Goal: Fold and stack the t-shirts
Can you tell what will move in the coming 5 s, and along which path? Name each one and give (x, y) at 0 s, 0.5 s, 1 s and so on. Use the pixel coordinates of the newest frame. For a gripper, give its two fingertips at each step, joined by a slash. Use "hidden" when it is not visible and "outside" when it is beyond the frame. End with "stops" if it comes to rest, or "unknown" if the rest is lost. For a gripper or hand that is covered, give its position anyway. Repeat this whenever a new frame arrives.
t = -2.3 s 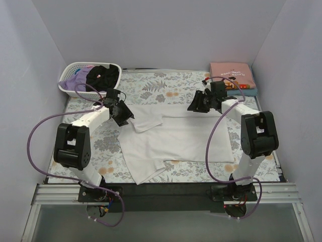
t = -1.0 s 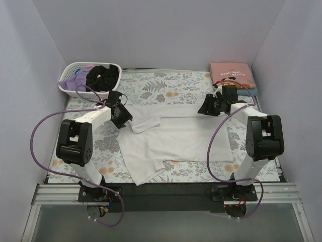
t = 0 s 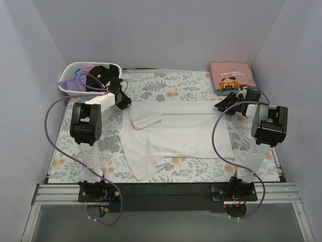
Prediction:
robot's left gripper: (127, 107)/(130, 104) (126, 111)/(136, 102) (124, 121)/(136, 113) (123, 106)/(135, 98) (121, 102)/(134, 94) (122, 102)/(135, 95) (121, 101)/(133, 94) (119, 94)/(131, 86) (124, 89)/(136, 81) (133, 118)/(141, 111) (130, 122)/(137, 115)
robot's right gripper: (215, 106)/(219, 109) (201, 97)/(204, 100) (164, 116)/(167, 116) (167, 115)/(170, 116) (165, 111)/(169, 111) (156, 101)/(159, 102) (155, 104)/(158, 105) (156, 104)/(158, 105) (157, 104)/(160, 106) (146, 108)/(149, 110) (149, 116)/(153, 118)

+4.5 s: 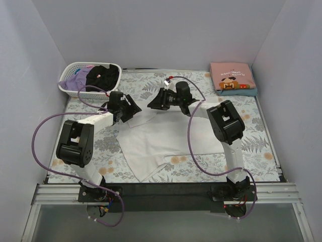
robot's left gripper: (133, 116)/(141, 110) (131, 122)/(138, 115) (120, 116)/(129, 107) (112, 133)/(123, 123) (123, 153)/(131, 147) (122, 161)/(128, 158) (123, 163)/(128, 159) (125, 161)/(126, 161) (125, 161)/(126, 161) (125, 161)/(126, 160) (127, 147)/(128, 146)
robot's right gripper: (148, 106)/(151, 107) (149, 116)/(153, 118) (150, 116)/(153, 117) (154, 113)/(159, 114) (194, 125)/(201, 124) (210, 136)/(218, 136) (213, 138)/(221, 139) (221, 141)/(230, 143) (227, 151)/(234, 154) (228, 152)/(228, 152) (228, 143)/(228, 143)

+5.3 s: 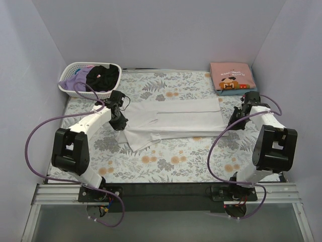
robot's left gripper: (122, 130)/(123, 129) (123, 123)/(124, 123) (123, 123)/(124, 122) (120, 122)/(125, 119) (118, 126)/(122, 123) (120, 134)/(123, 132) (120, 140)/(123, 137) stops
robot's right gripper: (227, 129)/(227, 129) (225, 120)/(225, 120) (224, 120)/(224, 120) (221, 115)/(228, 118) (190, 117)/(197, 117) (145, 133)/(150, 129) (133, 143)/(137, 138) (136, 141)/(136, 141) (137, 130)/(137, 130) (133, 112)/(133, 112) (134, 103)/(138, 98)

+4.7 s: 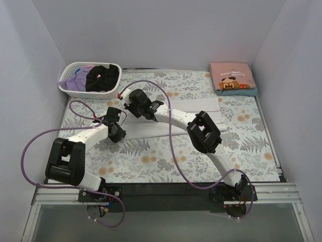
robot's left gripper: (120, 140)/(123, 137) (120, 140)/(123, 137) (120, 140)/(123, 137) (120, 140)/(123, 137) (120, 140)/(124, 137) (120, 140)/(124, 137) (120, 140)/(124, 137) (119, 141)/(126, 136) (116, 134)/(126, 127) stops
robot's right gripper: (133, 111)/(134, 110) (138, 105)/(143, 100) (149, 106)/(154, 103) (147, 113)/(151, 110) (143, 112)/(145, 111) (144, 109)/(144, 109) (148, 107)/(151, 106) (187, 103)/(192, 102) (208, 122)/(215, 126) (214, 118)/(219, 123) (215, 119)/(216, 121)

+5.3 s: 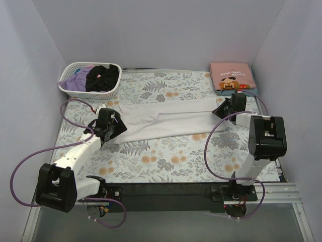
white t-shirt: (169, 120) (169, 120) (171, 120) (172, 125) (170, 125) (170, 125) (173, 119) (185, 113) (184, 114) (181, 116) (172, 122)
robot's left gripper: (115, 134)/(125, 128) (121, 133)/(128, 128) (123, 136)/(128, 131) (121, 118)/(128, 113) (110, 123)/(123, 114) (112, 134)/(126, 127) (114, 135)/(128, 129) (115, 134)/(129, 128) (116, 130)/(130, 125) stops
robot's right gripper: (213, 111)/(213, 111) (209, 110)/(212, 111) (214, 127)/(217, 129) (202, 148)/(205, 150) (163, 116)/(166, 115) (140, 115)/(144, 114) (156, 95)/(160, 95) (176, 95)/(181, 94) (193, 148)/(194, 148) (181, 159)/(182, 159) (151, 159)/(155, 156)

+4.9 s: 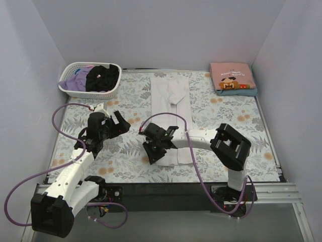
white t-shirt: (172, 122) (172, 122) (172, 122) (172, 122) (172, 122) (171, 122) (170, 129) (169, 129) (169, 122) (169, 119) (169, 118)
robot's left gripper: (117, 130)/(130, 124) (131, 144)/(146, 139) (139, 157)/(154, 154) (141, 162)/(156, 160) (144, 164)/(155, 162) (149, 164)/(154, 164) (148, 174)/(149, 174) (149, 163)/(150, 163) (146, 130)/(147, 130) (146, 119)/(147, 119) (144, 121)/(149, 119)
robot's right gripper: (151, 163)/(153, 161) (176, 153)/(185, 150) (192, 159)/(200, 157) (193, 162)/(197, 161) (194, 162)/(194, 162) (194, 162)/(194, 162) (193, 172)/(193, 172) (193, 162)/(193, 162) (191, 128)/(191, 128) (193, 119)/(193, 119) (189, 119)/(191, 118)

